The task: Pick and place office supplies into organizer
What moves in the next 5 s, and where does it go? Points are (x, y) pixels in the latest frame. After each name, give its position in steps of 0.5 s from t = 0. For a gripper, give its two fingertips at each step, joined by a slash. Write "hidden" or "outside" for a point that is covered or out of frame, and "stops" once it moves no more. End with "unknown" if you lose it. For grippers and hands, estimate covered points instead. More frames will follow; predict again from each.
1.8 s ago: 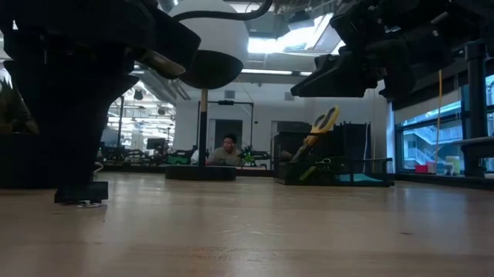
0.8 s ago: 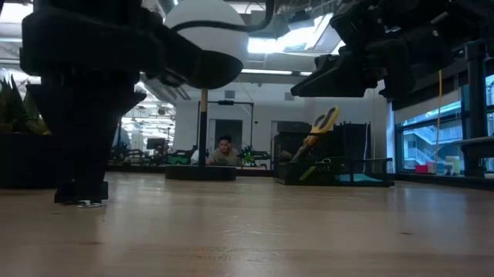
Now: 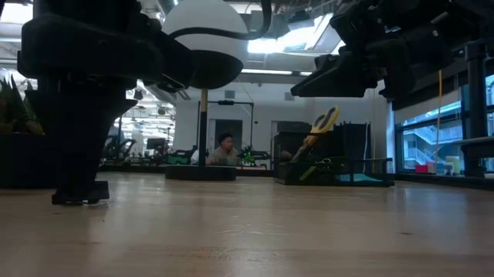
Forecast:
black binder clip: (80, 194) (80, 194) (91, 188) (101, 182) (189, 148) (262, 131) (312, 128) (313, 142) (306, 159) (309, 168) (310, 172)
robot's left gripper: (81, 191)/(82, 194) (81, 191)/(81, 194) (89, 182)/(89, 183) (106, 167)/(106, 167) (196, 138)/(196, 138) (257, 126)/(257, 126) (316, 118)/(316, 118) (303, 141)/(303, 141) (299, 148)/(299, 148) (299, 158)/(299, 158) (292, 154)/(297, 155)
robot's right gripper: (297, 93)/(291, 92) (297, 93)/(291, 92) (297, 93)/(291, 92) (297, 93)/(291, 92) (298, 112)/(297, 108) (321, 112)/(322, 108) (355, 125)/(354, 122) stops

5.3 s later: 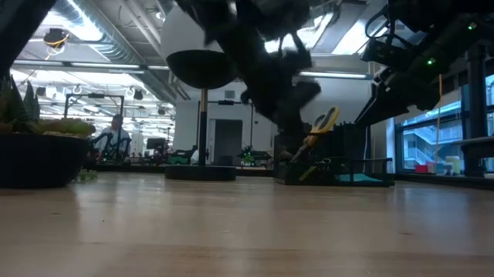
robot's left gripper: (295, 133)/(301, 134) (277, 86)/(278, 87) (243, 70)/(232, 60) (129, 82)/(92, 44) outside outside outside outside outside outside outside
robot's right gripper: (357, 126)/(356, 123) (356, 126)/(355, 123) (357, 127)/(356, 124) (369, 136)/(367, 132) (360, 129)/(358, 125) (356, 126)/(354, 122) stops

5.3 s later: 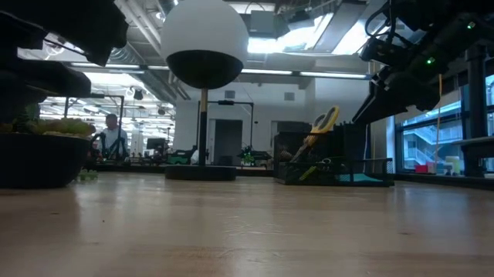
black pen: hidden (2, 208) (9, 183) (97, 159) (221, 143) (302, 119) (315, 102) (307, 112) (300, 131) (298, 139) (300, 142)
robot's left gripper: outside outside (24, 181)/(7, 184) (161, 142)/(159, 143) (279, 132)/(281, 133) (338, 91)/(341, 92) (340, 59)/(344, 58) (321, 77)/(324, 77) (313, 101)/(316, 101) (312, 112)/(315, 112) (312, 103)/(318, 104)
robot's right gripper: (354, 125)/(353, 121) (354, 125)/(353, 121) (354, 125)/(353, 121) (348, 104)/(347, 102) (369, 94)/(367, 94) (396, 114)/(394, 114) (406, 141)/(404, 140) stops

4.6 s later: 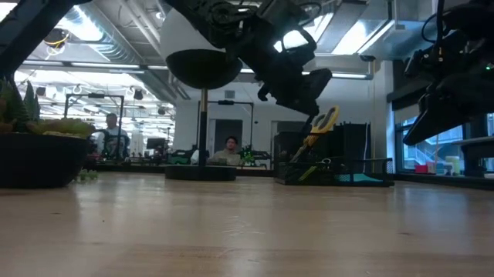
white globe lamp: (204, 89) (202, 89) (198, 89) (182, 90) (188, 93) stops
robot's left gripper: (312, 112)/(316, 112) (312, 91)/(318, 91) (279, 59)/(282, 59) (223, 62)/(225, 61) (219, 66)/(221, 64) (213, 73)/(215, 71) (194, 79)/(195, 78) (151, 70)/(153, 69) (149, 94)/(150, 93) (145, 99)/(147, 98) (137, 109)/(139, 109)
robot's right gripper: (407, 143)/(404, 142) (408, 143)/(405, 142) (364, 95)/(363, 94) (350, 88)/(352, 87) (349, 72)/(352, 72) (357, 77)/(360, 76) (366, 90)/(369, 90) (370, 91)/(373, 91) (370, 92)/(373, 91) (377, 99)/(380, 97) (386, 89)/(390, 88)

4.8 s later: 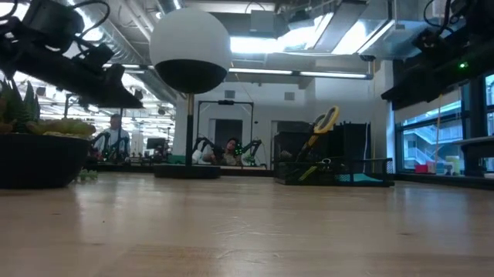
robot's right gripper: (381, 97)/(385, 94) (391, 76)/(395, 76) (383, 83)/(387, 84) (379, 86)/(382, 87) stops

